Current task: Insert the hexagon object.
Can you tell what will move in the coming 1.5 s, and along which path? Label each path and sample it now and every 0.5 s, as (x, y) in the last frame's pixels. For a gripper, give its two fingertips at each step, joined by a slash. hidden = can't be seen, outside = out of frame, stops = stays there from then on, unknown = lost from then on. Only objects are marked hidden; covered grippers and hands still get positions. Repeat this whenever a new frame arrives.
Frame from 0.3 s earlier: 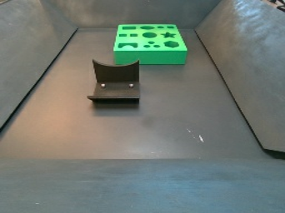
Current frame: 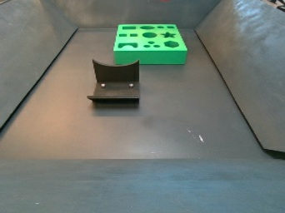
red hexagonal peg: hidden (171, 10) (174, 21) (173, 34)
robot gripper: outside (162, 9)/(180, 9) (165, 20)/(183, 21) (165, 34)/(182, 34)

